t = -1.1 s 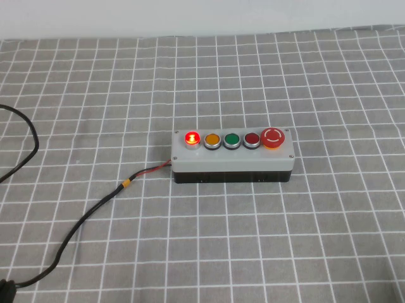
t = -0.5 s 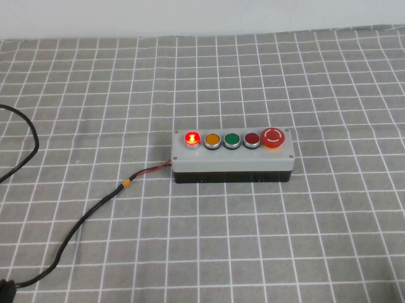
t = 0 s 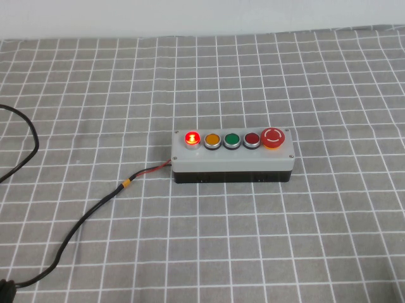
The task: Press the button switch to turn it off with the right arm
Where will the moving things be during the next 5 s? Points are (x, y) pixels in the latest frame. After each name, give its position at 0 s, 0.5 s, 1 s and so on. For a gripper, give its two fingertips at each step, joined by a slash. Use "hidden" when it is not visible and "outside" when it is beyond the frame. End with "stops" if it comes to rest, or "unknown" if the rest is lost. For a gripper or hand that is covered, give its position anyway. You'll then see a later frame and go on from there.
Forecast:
right gripper: outside outside outside outside (293, 20)/(296, 11) (248, 81)/(247, 76) (213, 111)/(212, 107) (194, 129)/(193, 126) (192, 138)/(192, 135) (192, 136)/(192, 133) (221, 116)/(220, 112)

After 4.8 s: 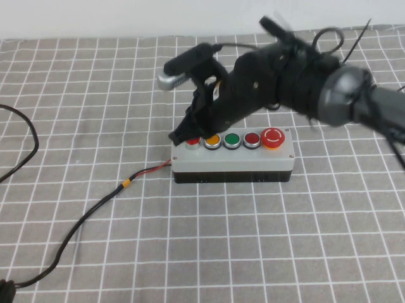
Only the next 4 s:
right gripper: (192, 133)/(192, 129) (263, 90)/(262, 85) (334, 116)/(333, 109) (371, 193)/(373, 184) outside outside outside outside outside

